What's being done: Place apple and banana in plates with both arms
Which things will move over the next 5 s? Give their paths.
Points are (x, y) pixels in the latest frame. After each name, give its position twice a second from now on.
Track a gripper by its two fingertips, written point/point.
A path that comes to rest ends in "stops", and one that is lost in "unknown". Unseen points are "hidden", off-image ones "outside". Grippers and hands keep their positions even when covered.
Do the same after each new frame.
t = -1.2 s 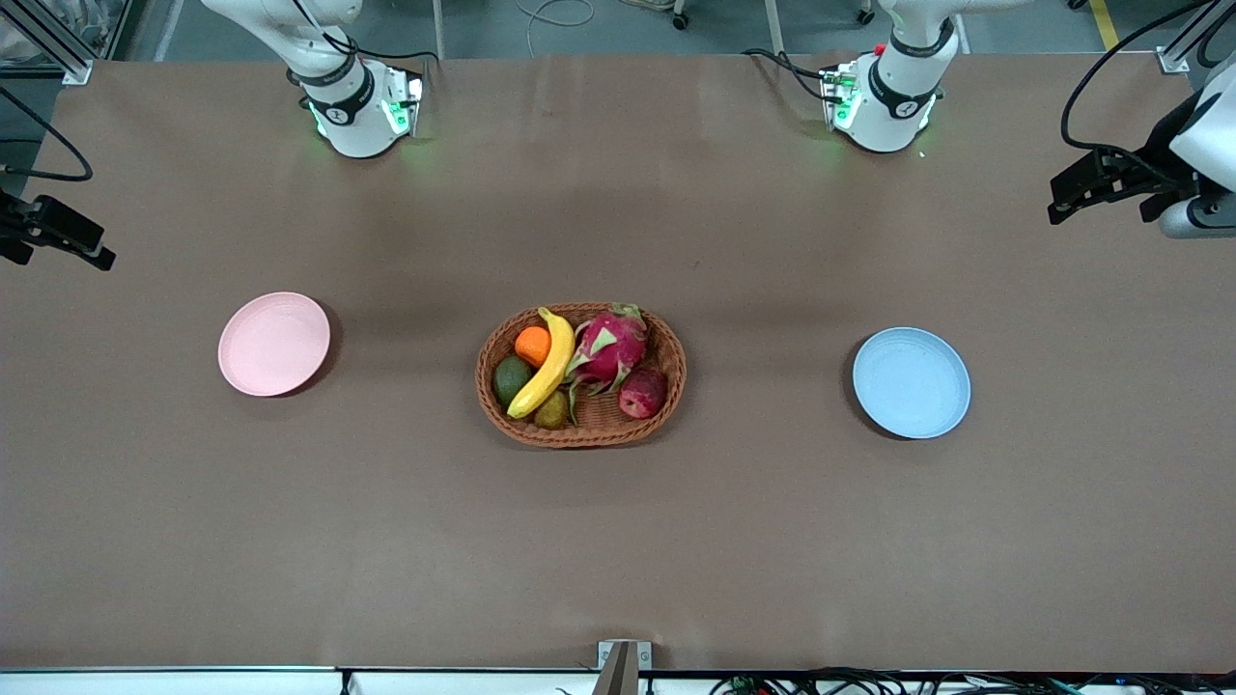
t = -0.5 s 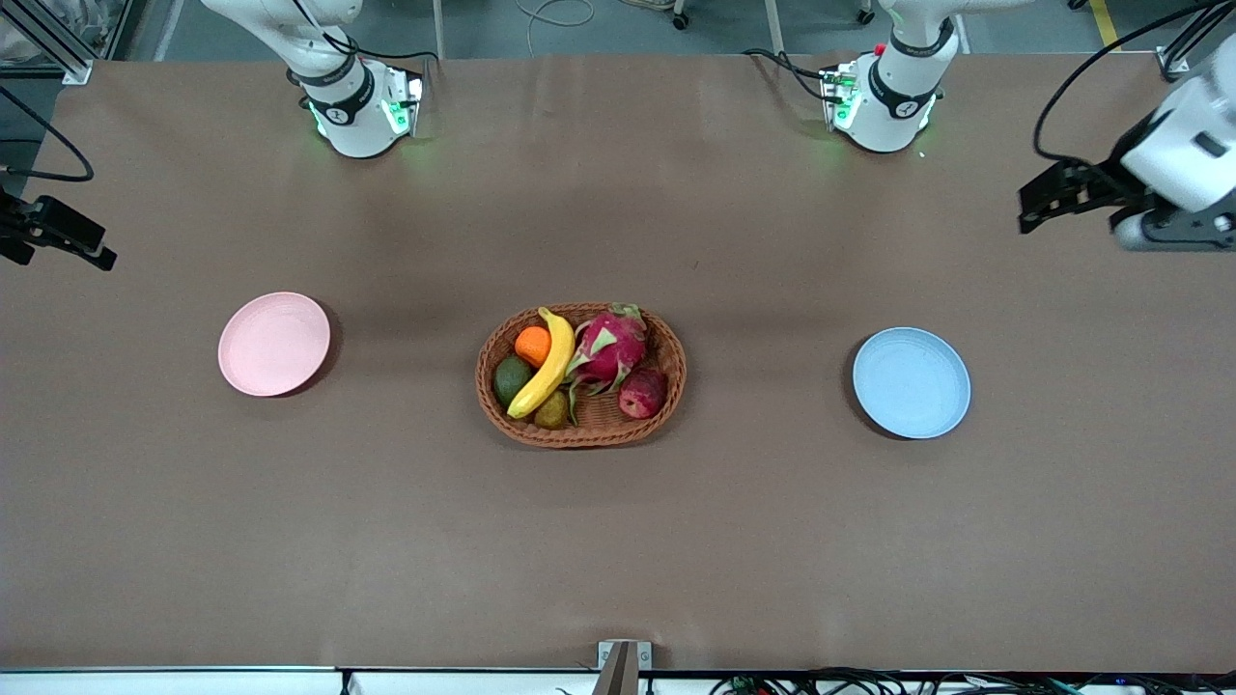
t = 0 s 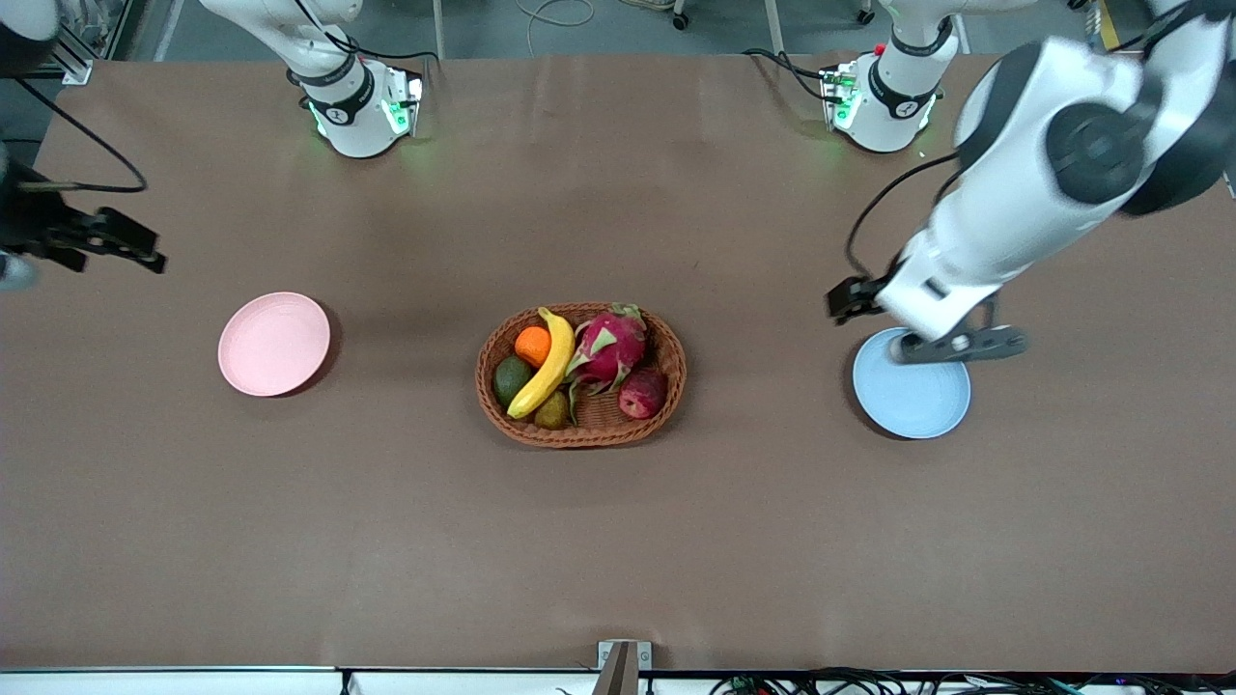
yellow banana: (548, 363) (548, 363) (548, 363) (548, 363) (548, 363) (548, 363) (549, 366) (521, 370) (406, 373) (260, 367) (253, 350)
red apple: (643, 394) (643, 394) (643, 394) (643, 394) (643, 394) (643, 394) (678, 399) (785, 411) (889, 407) (912, 382) (910, 380)
robot's left gripper: (841, 319)/(910, 314) (687, 370)/(742, 356) (643, 408)/(690, 386) (619, 403)/(662, 377) (625, 405)/(663, 376) (627, 405)/(657, 381) (642, 408)/(675, 382) (785, 427)/(823, 401) (901, 418)/(940, 400) (900, 390)/(937, 375) (903, 398)/(952, 378)
robot's right gripper: (89, 266)/(163, 267) (327, 324)/(390, 332) (482, 350)/(520, 371) (518, 374)/(544, 392) (531, 367)/(557, 385) (531, 369)/(557, 386) (537, 371)/(559, 386) (532, 380)/(549, 391) (382, 392)/(403, 398) (254, 372)/(274, 374) (242, 352)/(261, 352)

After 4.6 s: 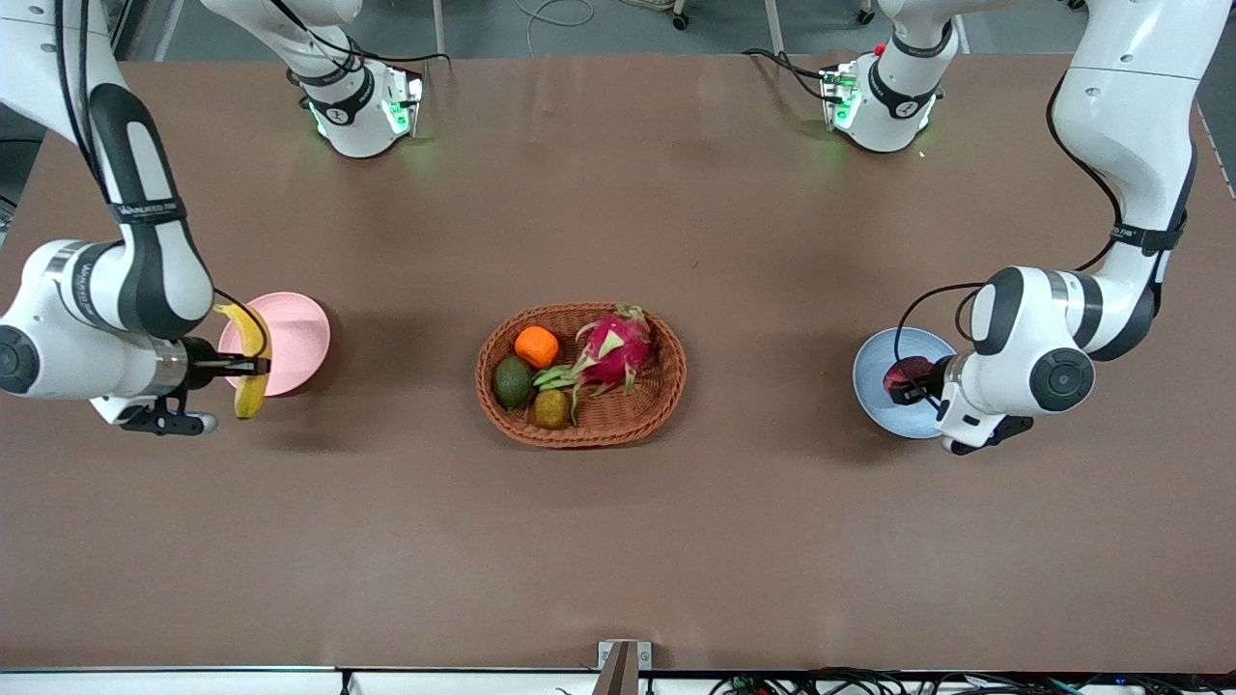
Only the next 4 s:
yellow banana: (247, 359) (255, 348) (270, 347) stops
robot's left gripper: (898, 389)/(935, 374) (915, 399)/(965, 379) (1004, 346)/(1074, 324) (1040, 263)/(1128, 254) (1041, 224)/(1127, 220) (1035, 220)/(1121, 216) (1032, 218)/(1117, 215) (1022, 214)/(1106, 215) (1023, 214)/(1107, 215)
robot's right gripper: (244, 364)/(264, 365) (248, 353)/(267, 352) (254, 347)/(276, 346) (207, 348)/(259, 347) (57, 312)/(128, 317) outside/(75, 313) outside/(77, 314) (8, 289)/(89, 295) (29, 249)/(105, 255)

